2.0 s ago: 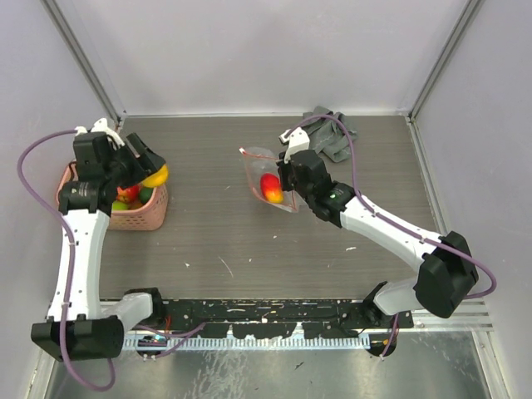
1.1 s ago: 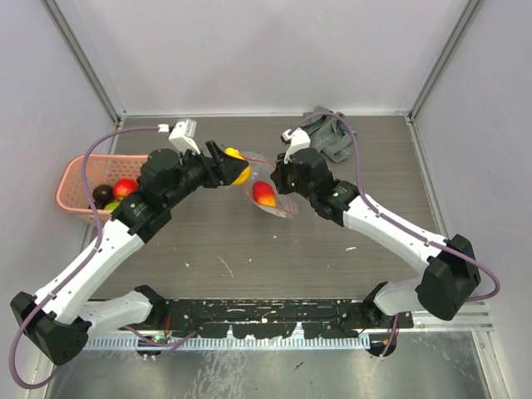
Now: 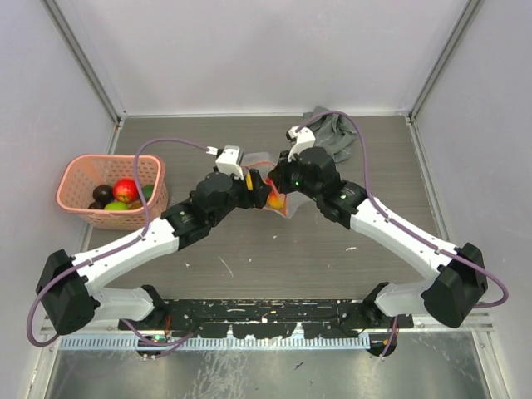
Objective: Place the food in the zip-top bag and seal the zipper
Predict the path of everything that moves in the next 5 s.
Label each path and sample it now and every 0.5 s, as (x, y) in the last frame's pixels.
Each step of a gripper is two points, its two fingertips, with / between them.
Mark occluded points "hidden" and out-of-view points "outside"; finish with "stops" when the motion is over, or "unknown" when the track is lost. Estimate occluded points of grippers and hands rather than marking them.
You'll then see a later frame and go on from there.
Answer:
clear zip-top bag: (274, 185) (271, 187) (268, 188) (267, 190) (268, 191) (269, 198) (270, 200) (272, 194) (276, 185) (276, 183) (275, 181)
yellow-orange citrus fruit: (255, 185) (256, 190) (257, 196) (258, 200) (259, 196) (270, 211) (280, 218) (284, 211) (289, 199) stops
red-yellow mango: (273, 195) (272, 196) (271, 196) (271, 199) hidden hidden (255, 212) (263, 201) (269, 192) (270, 190) (271, 188)
robot's left gripper: (247, 182)/(269, 186) (237, 183)/(266, 186) (221, 194)/(243, 192) (239, 202)/(244, 201) (245, 189)/(246, 189) (252, 194)/(253, 194) (245, 187)/(246, 187) (248, 191)/(249, 191) (243, 187)/(249, 187) (203, 179)/(230, 174) (141, 186)/(170, 169)
robot's right gripper: (270, 174)/(271, 174) (269, 174)/(270, 174) (269, 175)/(270, 175) (269, 177)/(269, 177) (281, 177)/(282, 177) (283, 182)/(284, 182) (288, 177)/(289, 177) (290, 172)/(290, 172) (287, 167)/(288, 167) stops

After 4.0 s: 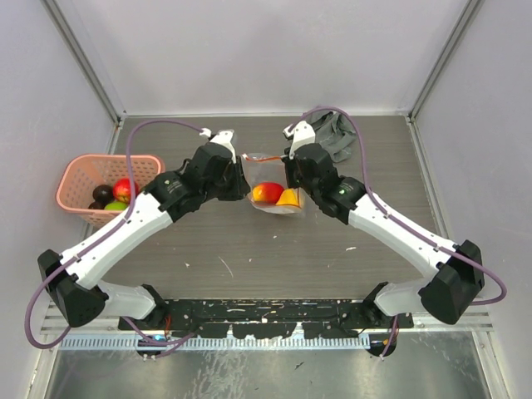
red apple: (125, 190) (126, 190) (127, 190) (127, 190) (127, 192) (126, 192) (126, 191) (125, 191) (121, 190) (114, 183) (127, 175)
robot's left gripper: (244, 188)/(249, 187) (207, 179)/(233, 175) (143, 186)/(173, 169) (112, 198)/(135, 173) (111, 210)/(126, 184) (115, 200)/(126, 180) (119, 201)/(128, 182) (121, 199)/(130, 181) (117, 198)/(125, 182) (108, 194)/(116, 176) (111, 181)/(120, 162)

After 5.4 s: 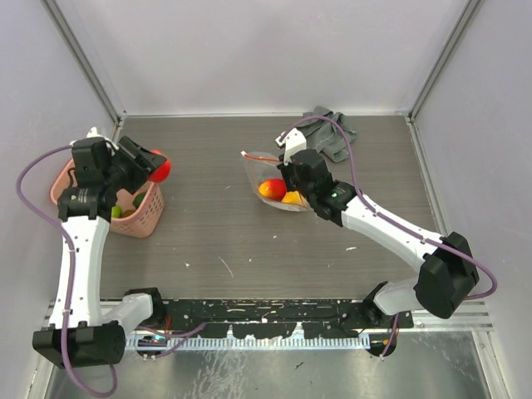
clear zip-top bag: (276, 182) (271, 185) (272, 188) (274, 191) (277, 194) (276, 194) (269, 194) stops
red apple: (159, 167) (210, 165) (233, 173) (251, 181) (264, 192) (273, 204) stops
red-yellow mango: (274, 190) (267, 194) (265, 195) (266, 198) (268, 198) (267, 196) (263, 198) (266, 196) stops
robot's left gripper: (150, 174)/(163, 160) (202, 170)/(218, 164) (242, 172)/(259, 175) (248, 180)/(266, 185) (244, 191)/(267, 198) (241, 186)/(269, 195) (210, 175)/(244, 179) (142, 181)/(173, 166) (118, 202)/(140, 181) (112, 211)/(125, 188) (110, 217)/(123, 197)
robot's right gripper: (284, 170)/(285, 170) (281, 169)/(282, 169) (276, 174)/(276, 174) (275, 174)/(276, 174) (275, 175)/(275, 175) (275, 175)/(275, 175) (274, 175)/(275, 175) (275, 177)/(276, 177) stops

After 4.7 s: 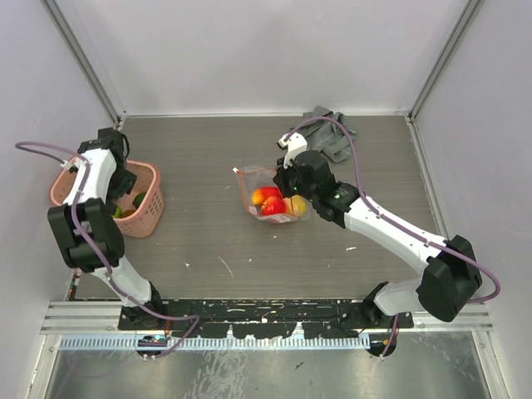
green apple: (111, 213) (113, 211) (115, 210) (116, 206) (116, 197) (121, 183) (153, 167) (208, 172) (258, 185) (259, 191) (259, 191)
robot's left gripper: (112, 213)/(126, 194) (107, 220)/(120, 199) (112, 226)/(125, 206) (111, 224)/(123, 206) (111, 211)/(125, 192) (115, 199)/(131, 177) (152, 181)/(173, 166) (210, 185)/(232, 184) (250, 190)/(272, 201) (246, 192)/(269, 203) (238, 190)/(265, 199)

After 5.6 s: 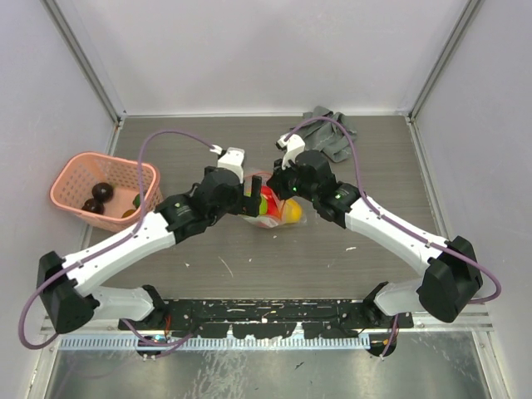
clear zip-top bag: (271, 199) (270, 202) (269, 204) (265, 204) (262, 204) (265, 199) (269, 192) (272, 190) (274, 190) (277, 189) (278, 188)
yellow-orange citrus fruit: (290, 211) (289, 210) (288, 209) (275, 215) (261, 222) (270, 216) (284, 207) (284, 202) (284, 199) (288, 198) (290, 197)
red apple: (267, 204) (264, 202) (262, 200) (253, 208) (243, 216) (251, 211) (261, 203) (267, 202) (269, 201) (274, 201) (277, 200)
green apple: (257, 204) (260, 211) (263, 218) (266, 215) (270, 212) (277, 206) (285, 199) (287, 195) (288, 193) (292, 192) (294, 191)
red-yellow mango: (261, 195) (257, 197) (253, 199) (249, 201) (246, 203) (251, 195) (259, 185) (263, 185) (264, 184) (268, 183) (271, 182)
robot's left gripper: (229, 191)/(260, 198) (218, 209)/(247, 205) (238, 221)/(247, 217) (251, 209)/(251, 208) (243, 201)/(244, 201) (237, 198)/(238, 197) (236, 202)/(238, 201) (228, 197)/(248, 194) (164, 182)/(197, 171) (112, 196)/(140, 173) (113, 210)/(134, 187)
robot's right gripper: (268, 183)/(269, 182) (268, 182)/(268, 182) (268, 182)/(268, 182) (276, 178)/(277, 177) (280, 179)/(281, 178) (278, 170)/(278, 170) (282, 167)/(283, 167) (282, 165)/(283, 165) (281, 164)/(282, 164) (285, 164)/(286, 164) (287, 164)/(287, 164)

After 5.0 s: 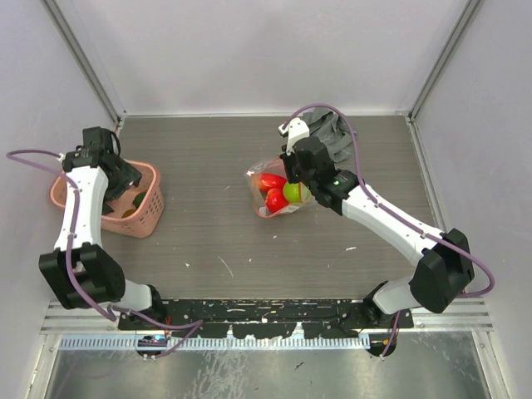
dark green avocado: (141, 200) (141, 200) hidden hidden (136, 199) (131, 195) (159, 179) (198, 170) (244, 186) (273, 198) hidden
robot's left gripper: (112, 210)/(134, 186) (127, 212)/(143, 189) (139, 213)/(149, 192) (143, 216)/(152, 199) (134, 213)/(144, 195) (121, 205)/(133, 186) (139, 179)/(158, 167) (188, 171)/(209, 174) (241, 178)/(256, 197) (273, 185)/(280, 209) (266, 180)/(274, 201)

